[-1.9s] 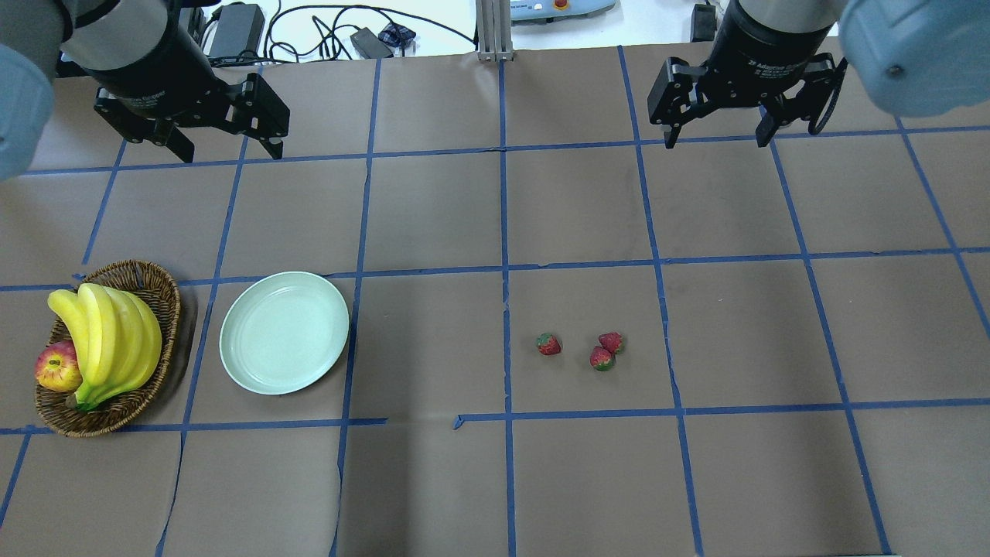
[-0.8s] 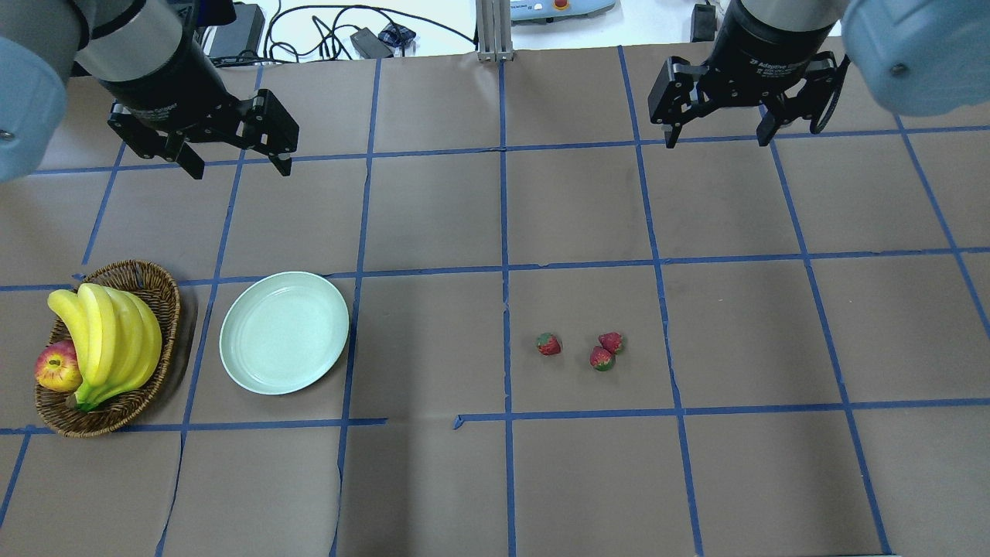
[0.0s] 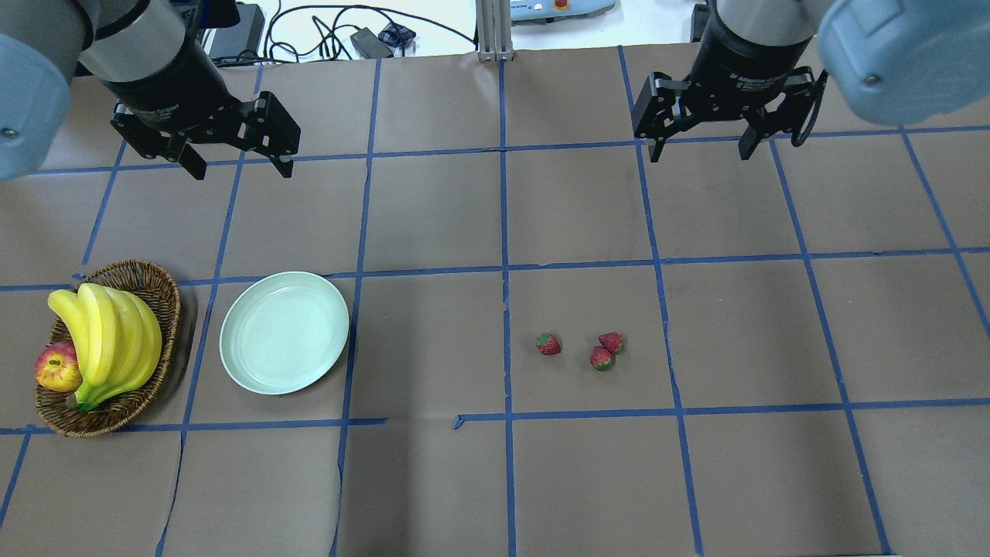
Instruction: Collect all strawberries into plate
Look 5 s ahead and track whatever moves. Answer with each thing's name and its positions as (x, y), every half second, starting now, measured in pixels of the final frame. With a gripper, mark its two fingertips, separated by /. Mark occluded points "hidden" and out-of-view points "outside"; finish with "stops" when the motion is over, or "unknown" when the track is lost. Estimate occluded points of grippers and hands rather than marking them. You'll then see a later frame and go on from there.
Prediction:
red strawberry: (548, 344) (548, 344) (548, 344) (548, 344) (548, 344) (549, 344) (534, 338) (495, 326) (466, 317) (446, 318) (433, 320)
robot's right gripper: (652, 157)/(735, 155) (580, 226)/(650, 216) (558, 287)/(617, 272) (539, 341)/(594, 323) (529, 354)/(581, 334) (542, 350)/(566, 341) (541, 337)/(558, 330) (499, 322)/(518, 317) (452, 321)/(470, 317) (446, 312)/(490, 301) (537, 295)/(594, 278)

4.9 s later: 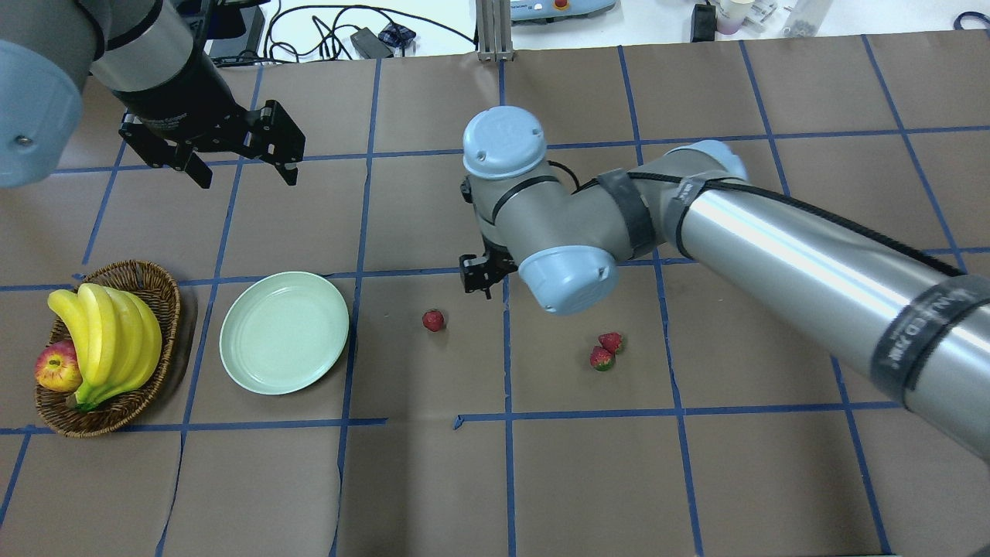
red strawberry: (611, 342) (611, 342) (611, 342) (611, 342) (607, 342) (603, 342) (583, 305) (512, 291) (489, 297) (465, 302) (456, 304)
red strawberry: (602, 359) (602, 359) (602, 359) (602, 359) (595, 367) (588, 376) stops
robot's right gripper: (505, 292)/(562, 275) (605, 308)/(662, 294) (608, 308)/(667, 315) (600, 327)/(655, 343) (595, 325)/(631, 339) (602, 329)/(616, 335) (590, 288)/(605, 294) (512, 282)/(526, 286) (468, 296)/(483, 298) (459, 292)/(507, 300) (519, 328)/(578, 329)

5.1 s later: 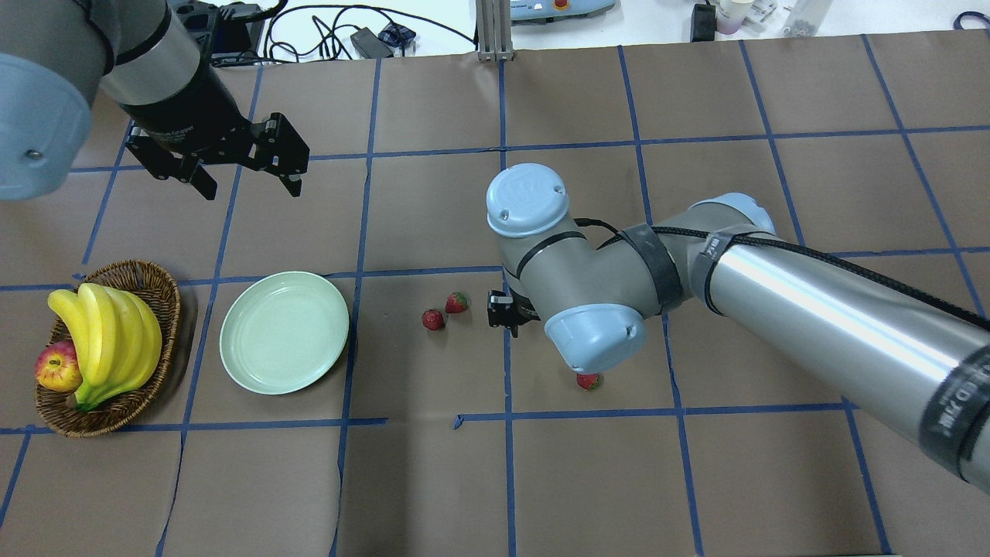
red strawberry: (588, 376) (588, 376) (588, 376) (588, 376) (583, 375) (557, 334) (491, 328) (465, 333) (461, 329) stops
robot's right gripper: (535, 339)/(595, 338) (565, 372)/(624, 368) (566, 375)/(620, 372) (569, 379)/(613, 377) (579, 377)/(601, 376) (545, 334)/(567, 335) (481, 328)/(502, 330) (458, 336)/(479, 339) (456, 311)/(508, 319) (551, 234)/(619, 245) (661, 178)/(744, 173)

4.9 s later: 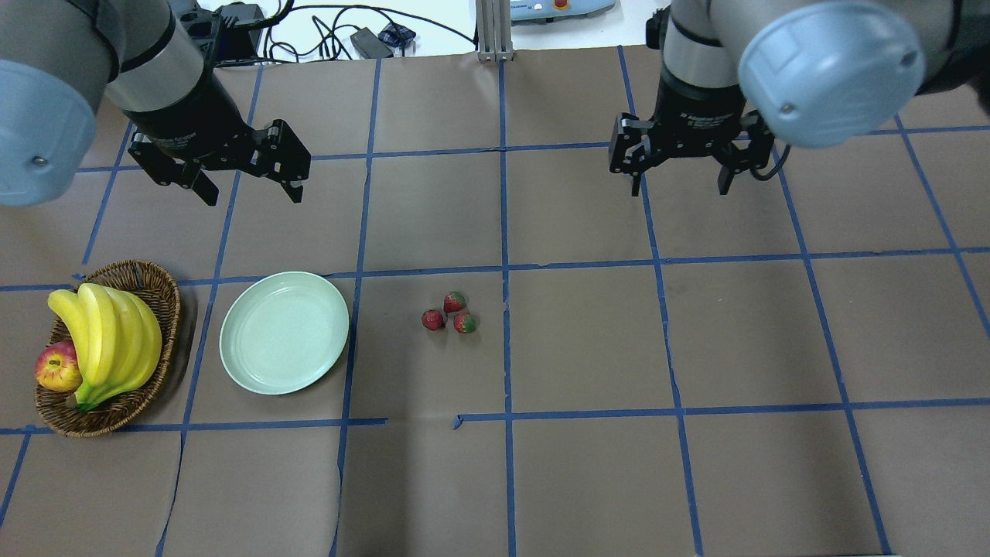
red strawberry: (433, 320) (433, 320) (433, 320) (433, 320) (433, 320) (433, 320) (433, 320) (433, 320) (432, 320) (425, 320) (415, 311)
robot's left gripper: (219, 200)/(296, 196) (220, 202)/(298, 198) (220, 202)/(298, 198) (219, 202)/(297, 198) (219, 202)/(297, 199) (277, 236)/(348, 230) (352, 283)/(414, 278) (386, 308)/(439, 305) (398, 319)/(445, 318) (408, 324)/(440, 323) (414, 321)/(433, 321)
robot's right gripper: (640, 188)/(720, 187) (673, 141)/(759, 136) (645, 132)/(729, 133) (630, 152)/(713, 153) (632, 157)/(714, 158) stops

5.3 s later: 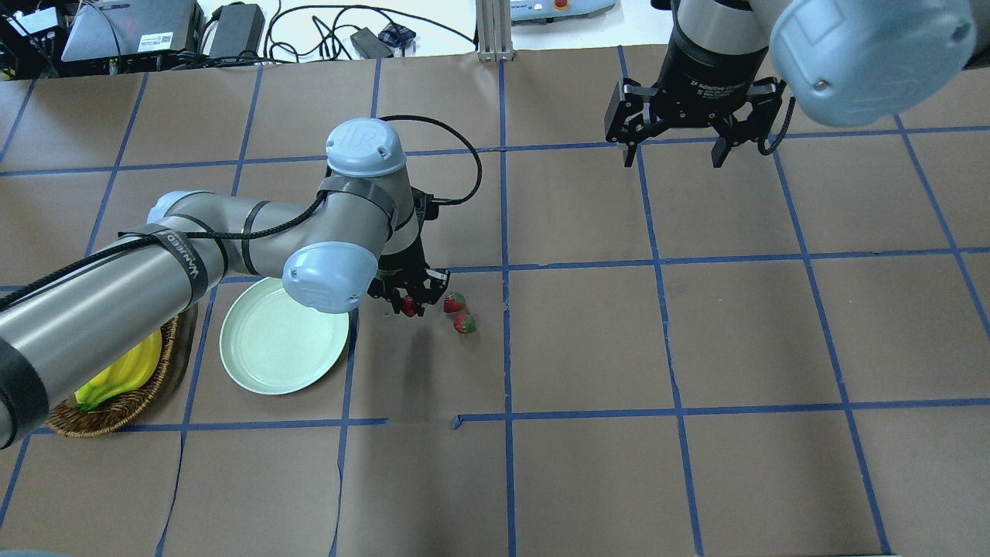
red strawberry: (408, 305) (343, 305) (298, 333) (318, 339) (326, 344) stops
red strawberry: (453, 302) (453, 302) (453, 302) (453, 302) (453, 302) (453, 302) (438, 297) (417, 291) (397, 285) (361, 295) (318, 312)
robot's left gripper: (399, 308)/(418, 310) (330, 307)/(350, 311) (288, 332)/(310, 338) (285, 307)/(332, 314) (349, 275)/(404, 272) (413, 284)/(460, 278) (428, 300)/(469, 294) (438, 306)/(458, 302) (398, 287)/(417, 286) (323, 290)/(343, 291) (293, 316)/(313, 317)

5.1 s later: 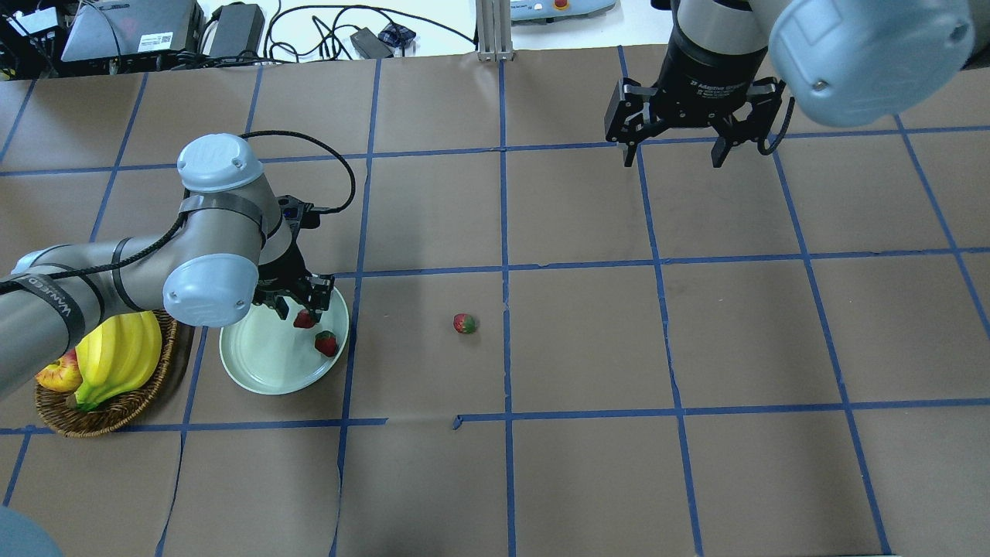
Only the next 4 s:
red strawberry: (464, 323) (464, 323) (464, 323) (464, 323) (464, 323) (463, 320) (432, 308) (360, 323) (284, 342)
robot's left gripper: (290, 315)/(315, 316) (312, 283)/(368, 284) (394, 287)/(451, 280) (430, 317)/(481, 307) (441, 329)/(485, 320) (455, 328)/(475, 324) (429, 314)/(449, 312) (346, 333)/(367, 334) (270, 352)/(291, 355)

